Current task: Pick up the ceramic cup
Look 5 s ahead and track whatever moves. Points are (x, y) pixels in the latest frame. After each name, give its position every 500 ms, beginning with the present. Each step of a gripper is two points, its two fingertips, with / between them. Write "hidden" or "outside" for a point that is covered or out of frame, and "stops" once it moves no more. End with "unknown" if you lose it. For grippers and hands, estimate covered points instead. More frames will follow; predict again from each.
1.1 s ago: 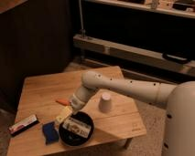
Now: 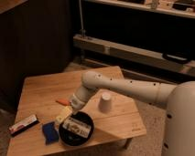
robot's right gripper: (72, 114)/(59, 124) (72, 114)/(59, 124) (73, 113)/(59, 123) (91, 105)/(74, 114) (108, 100)/(90, 107) (117, 94)/(98, 101) (115, 93)/(97, 100) (111, 93)/(94, 100) (111, 95)/(94, 102) (111, 98)/(94, 104) (110, 100)/(96, 104)

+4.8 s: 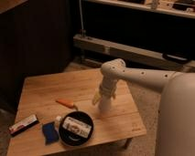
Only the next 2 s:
robot's right gripper: (111, 99)/(94, 104) (107, 101)/(98, 104) (106, 101)/(99, 103) (104, 102)/(103, 102) (102, 101)/(101, 101)

